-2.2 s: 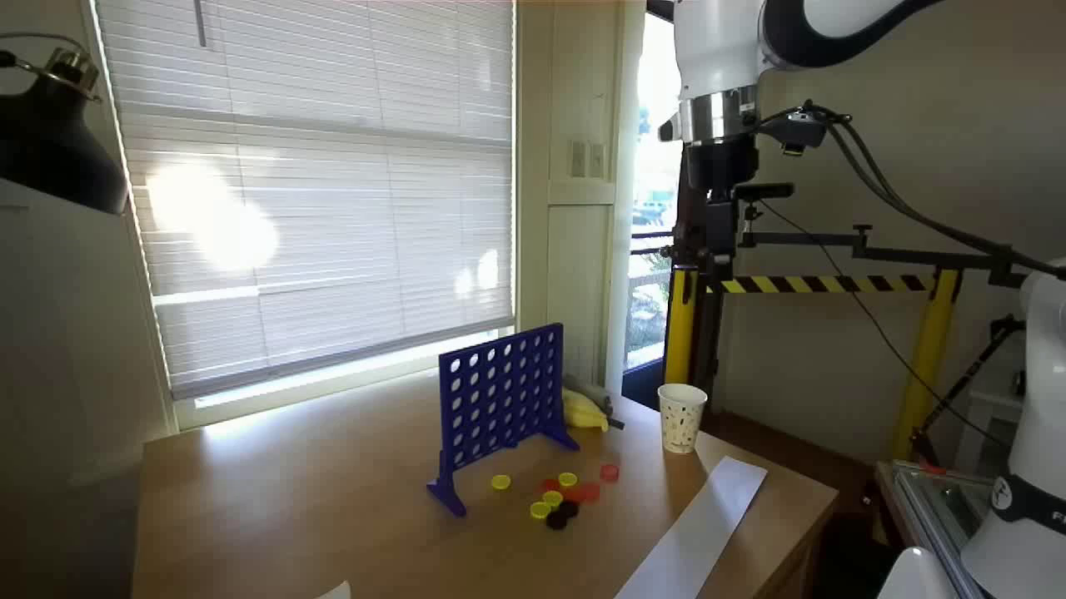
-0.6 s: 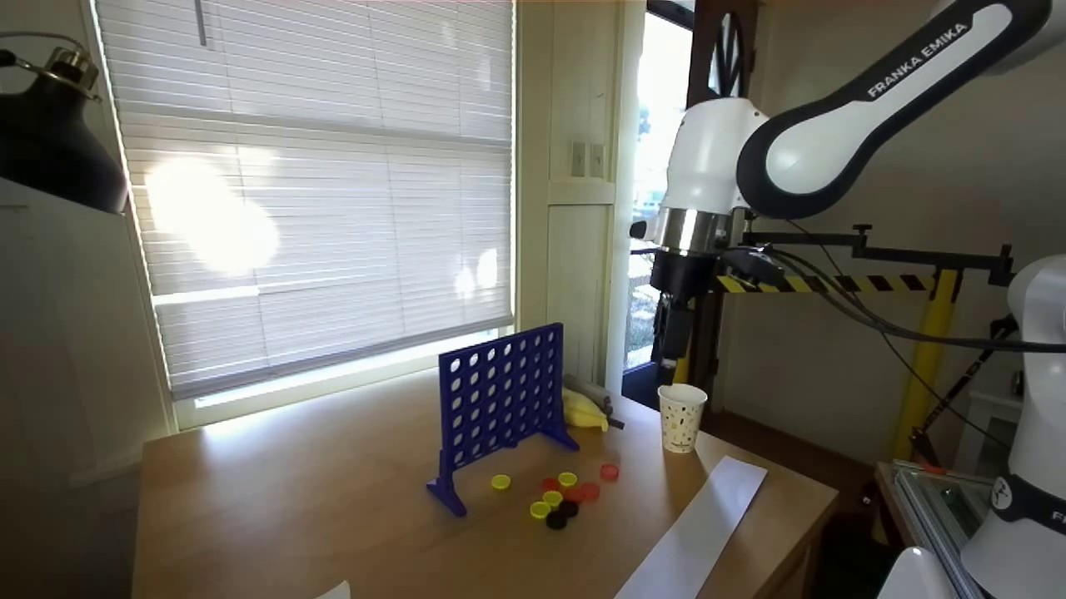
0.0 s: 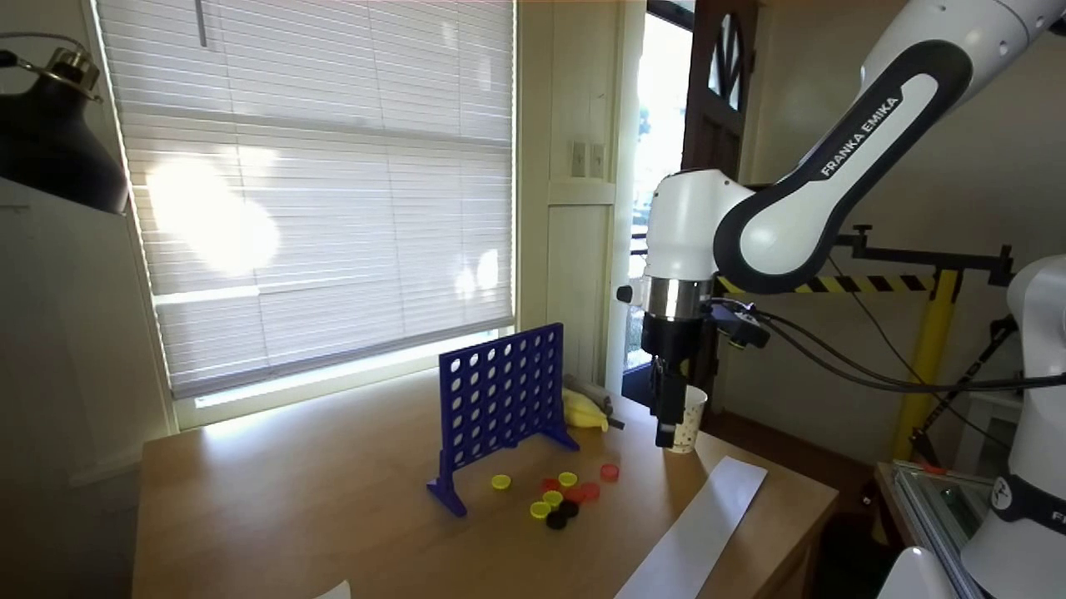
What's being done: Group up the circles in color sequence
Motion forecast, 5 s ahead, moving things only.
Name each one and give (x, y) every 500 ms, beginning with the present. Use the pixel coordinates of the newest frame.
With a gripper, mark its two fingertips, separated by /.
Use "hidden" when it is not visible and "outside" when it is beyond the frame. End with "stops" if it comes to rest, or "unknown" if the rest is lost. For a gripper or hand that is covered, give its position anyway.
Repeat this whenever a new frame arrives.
gripper: (656, 414)/(662, 443) (646, 415)/(650, 444) (627, 441)/(630, 475) (614, 448)/(612, 482) (615, 459)/(612, 476) (601, 476)/(601, 476) (595, 477)/(594, 477) (592, 486)/(592, 486) (592, 485)/(592, 485) (590, 485)/(590, 485) (608, 475)/(608, 476)

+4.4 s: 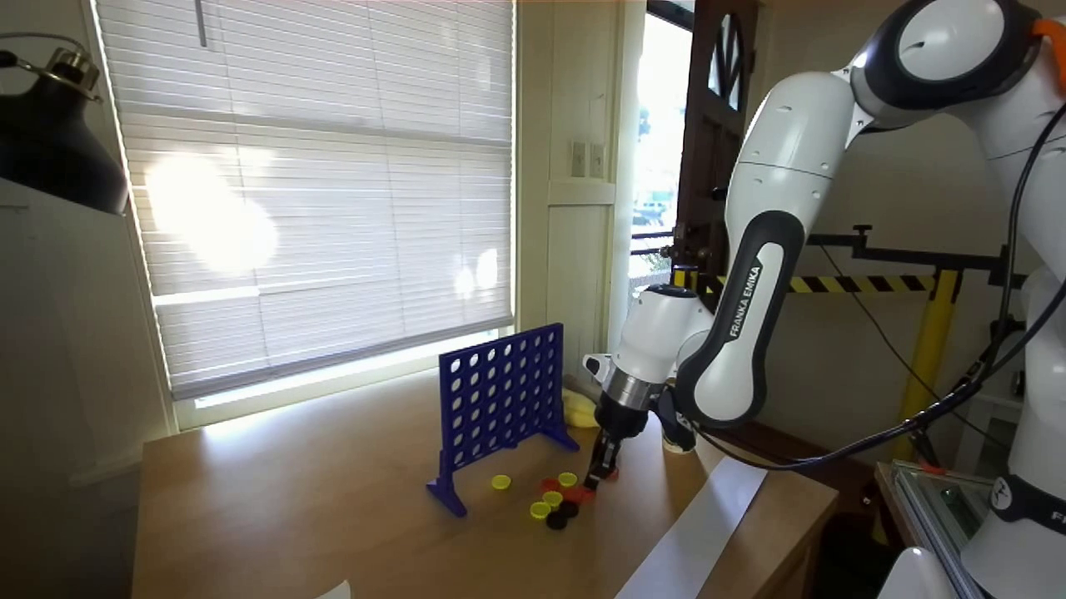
red disc: (588, 491) (597, 487) (607, 483) (613, 481) (613, 481) (613, 481) (613, 481) (613, 481) (614, 481) stops
red disc: (571, 494) (571, 494) (571, 494) (571, 494) (571, 494) (571, 495) (569, 496) (572, 495) (591, 489) (600, 486) (606, 484)
gripper: (589, 485)/(589, 485) (603, 478)/(603, 478) (614, 472)/(614, 472) (595, 475)/(595, 475) (585, 484)/(585, 484) (574, 489)/(574, 489) (566, 493)/(566, 494) (570, 493)/(570, 494) (593, 483)/(593, 483) (606, 475)/(606, 476) (577, 463)/(577, 463)

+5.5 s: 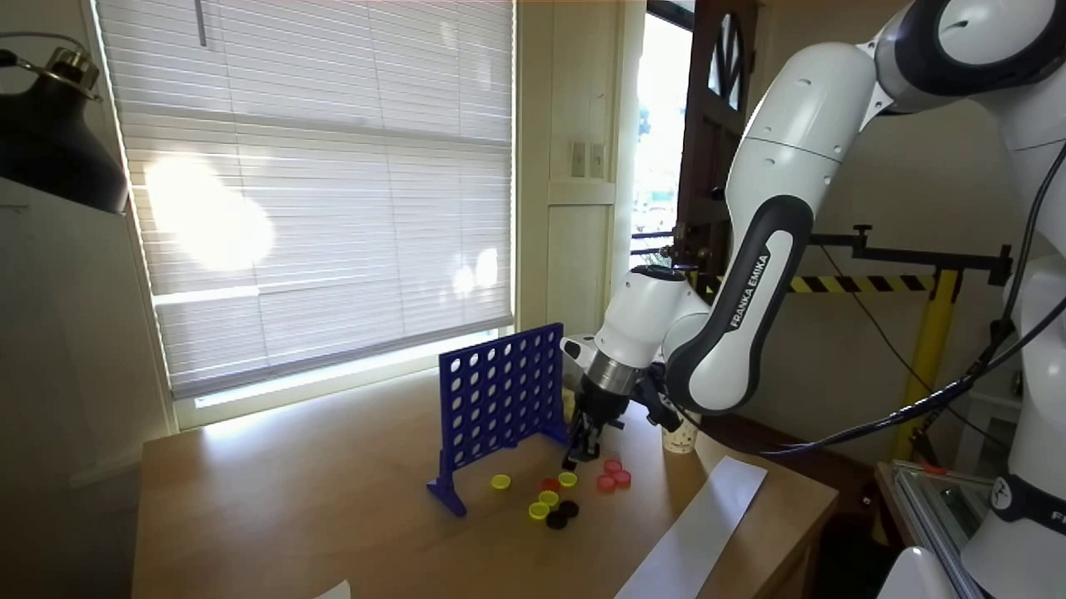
red disc: (550, 486) (550, 486) (550, 486) (550, 486) (551, 486) (564, 491) (585, 492) (605, 488) (613, 483) stops
gripper: (567, 466)/(567, 467) (561, 470)/(561, 471) (549, 474)/(549, 474) (546, 482)/(546, 483) (548, 484)/(549, 485) (563, 488)/(563, 489) (585, 491)/(585, 492) (605, 483)/(606, 483) (610, 477)/(610, 478) (589, 473)/(589, 473) (576, 462)/(576, 463)

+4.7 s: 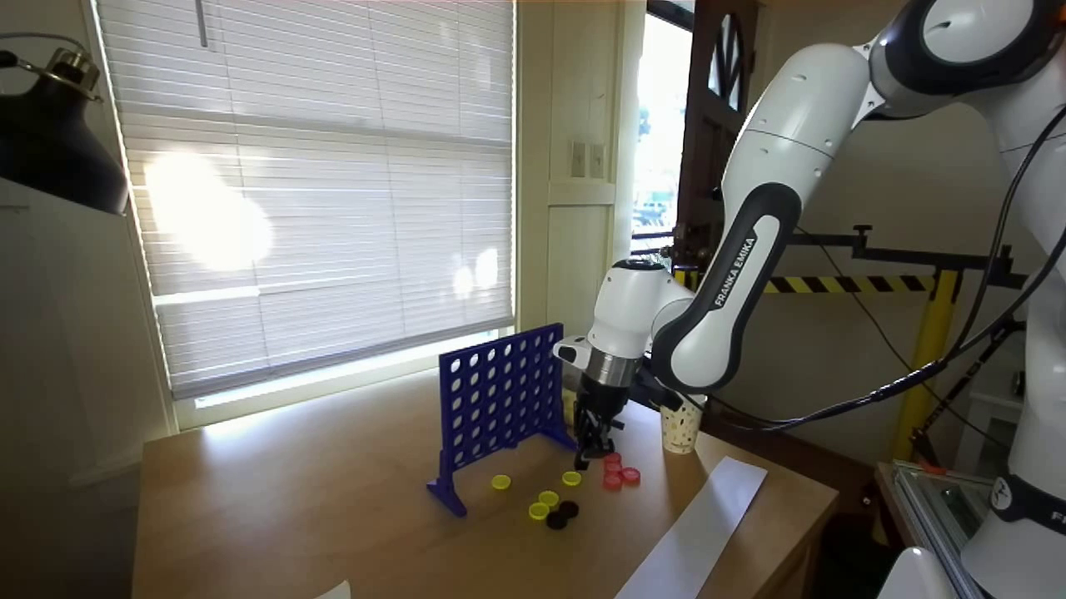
yellow disc: (571, 478) (571, 478) (570, 478) (568, 478) (558, 480) (547, 484) stops
gripper: (580, 466)/(580, 467) (577, 463)/(577, 464) (576, 470)/(577, 470) (572, 470)/(572, 471) (563, 473)/(563, 473) (550, 478)/(550, 478) (543, 483)/(543, 484) (537, 495)/(537, 495) (541, 499)/(542, 499) (538, 500)/(539, 500) (530, 498)/(530, 498)

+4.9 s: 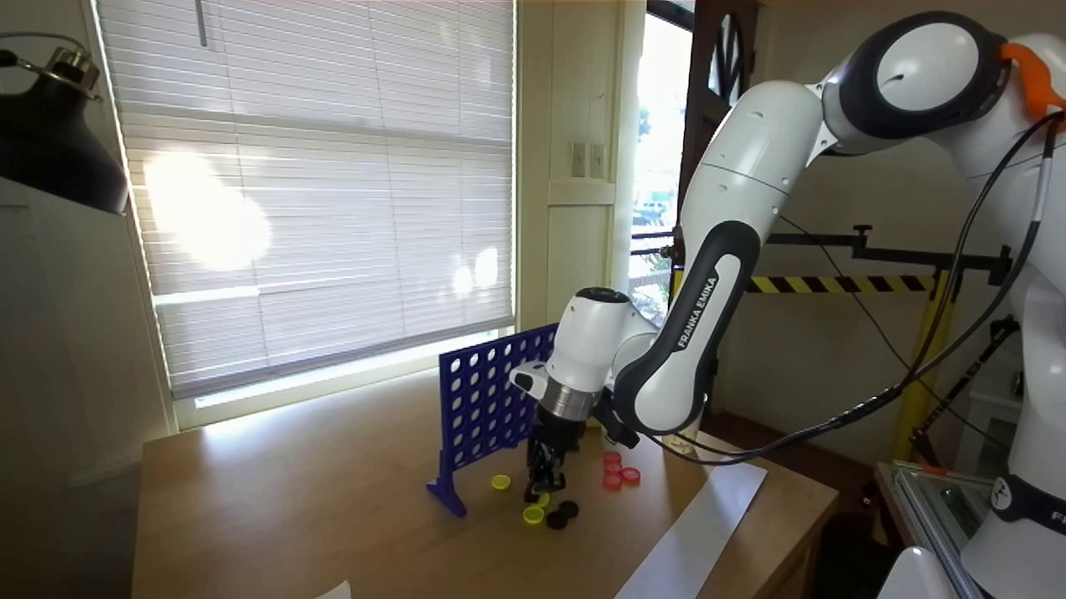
gripper: (531, 498)/(531, 499) (522, 494)/(522, 494) (517, 494)/(517, 494) (513, 483)/(513, 483) (512, 482)/(512, 482) (509, 484)/(509, 484) (501, 483)/(502, 483) (497, 479)/(498, 479) (495, 478)/(495, 478) (497, 479)/(497, 480) (508, 483)/(508, 483)

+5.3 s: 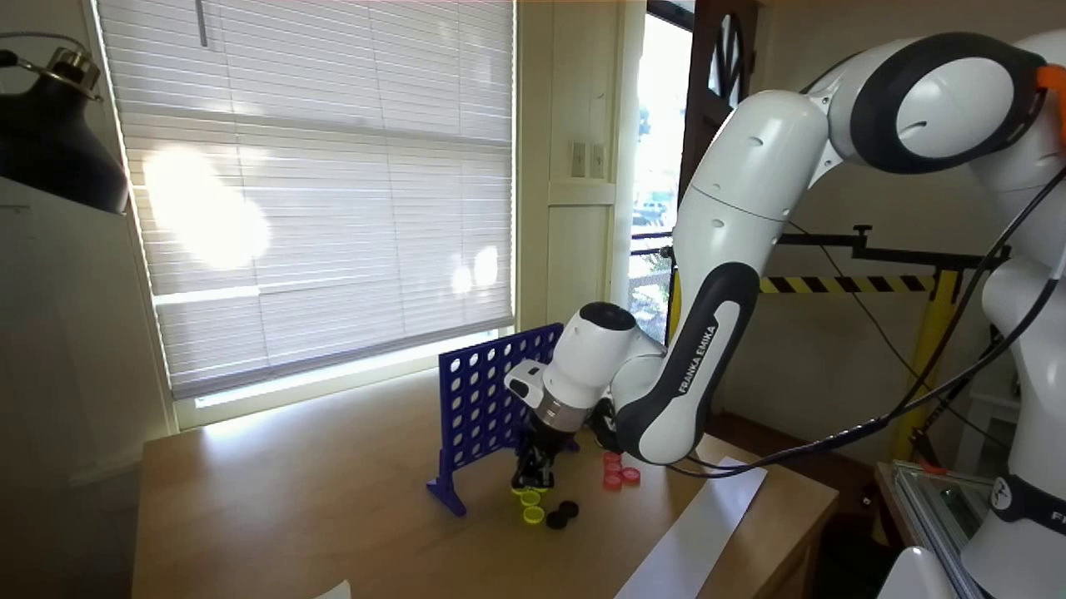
yellow disc: (533, 514) (533, 514) (533, 514) (533, 514) (533, 514) (532, 514) (532, 514) (525, 512) (518, 505) (516, 497) (516, 494)
gripper: (517, 484)/(517, 485) (513, 467)/(513, 468) (528, 484)/(528, 485) (537, 501)/(537, 501) (539, 506)/(539, 506) (539, 507)/(540, 508) (538, 511)/(538, 511) (529, 510)/(529, 510) (520, 504)/(520, 505) (521, 491)/(521, 492) (514, 494)/(514, 495)

